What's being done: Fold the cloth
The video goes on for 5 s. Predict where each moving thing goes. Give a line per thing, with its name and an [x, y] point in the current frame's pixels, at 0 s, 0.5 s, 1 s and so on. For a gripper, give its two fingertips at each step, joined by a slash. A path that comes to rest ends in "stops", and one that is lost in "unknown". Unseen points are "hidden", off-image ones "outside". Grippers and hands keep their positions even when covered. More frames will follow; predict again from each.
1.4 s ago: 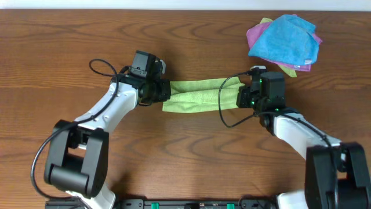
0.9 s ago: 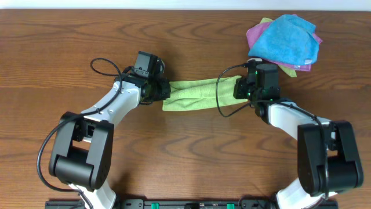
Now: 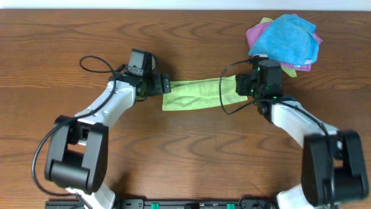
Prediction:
light green cloth: [204, 93] [204, 93] [204, 93] [204, 93] [203, 93] [202, 91] [199, 91] [191, 92] [185, 93] [183, 93] [181, 93]
robot's left gripper: [147, 87]/[170, 83] [167, 79]/[167, 79] [176, 88]/[176, 88] [178, 95]/[179, 95] [179, 95]/[179, 95] [178, 95]/[179, 95] [178, 95]/[179, 95] [178, 92]/[179, 92] [169, 78]/[169, 78] [150, 69]/[151, 69] [138, 65]/[139, 65]
robot's right gripper: [237, 76]/[250, 76] [247, 81]/[263, 88] [245, 89]/[258, 100] [239, 89]/[251, 100] [229, 85]/[236, 91] [231, 86]/[231, 86] [217, 77]/[217, 77] [197, 82]/[197, 82] [188, 85]/[188, 85] [176, 88]/[176, 88] [156, 97]/[168, 94]

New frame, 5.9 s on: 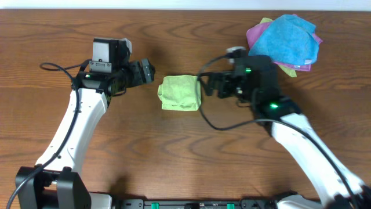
light green cloth: [180, 93] [180, 93] [180, 93] [179, 89] [177, 85] [163, 67] [132, 28] [121, 37] [111, 38] [110, 40] [108, 42]
robot's left gripper: [130, 75]/[154, 69] [146, 101]/[165, 90] [154, 114]/[169, 98] [167, 107]/[179, 90] [175, 98]/[175, 98] [148, 58]/[148, 58] [122, 28]/[123, 27] [113, 38]/[113, 38] [99, 45]/[101, 37] [96, 51]/[100, 32] [79, 60]/[91, 41]
robot's right gripper: [199, 76]/[221, 74] [255, 112]/[279, 114] [254, 121]/[274, 126] stops

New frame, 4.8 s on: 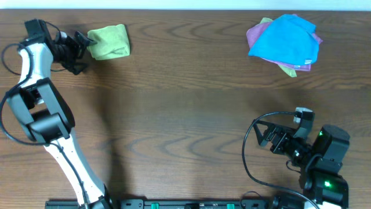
robot's left gripper: [87, 64]/[96, 44] [83, 58]/[103, 42] [98, 60]/[122, 47] [117, 81]/[142, 74] [113, 103]/[139, 99] [105, 132]/[132, 129] [100, 138]/[128, 137] [97, 133]/[126, 133] stops
robot's right gripper: [254, 121]/[274, 126] [254, 121]/[274, 126] [254, 121]/[274, 126] [254, 121]/[274, 126] [254, 121]/[274, 126] [254, 121]/[274, 126] [254, 121]/[273, 126] [254, 121]/[273, 126] [254, 121]/[273, 126] [255, 122]/[275, 127] [258, 134]/[286, 137]

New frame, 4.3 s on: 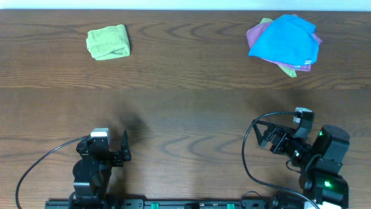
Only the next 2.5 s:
robot's right gripper: [254, 121]/[273, 126] [260, 128]/[285, 132] [263, 134]/[293, 138] [265, 135]/[295, 138] [262, 137]/[291, 139] [261, 137]/[291, 139]

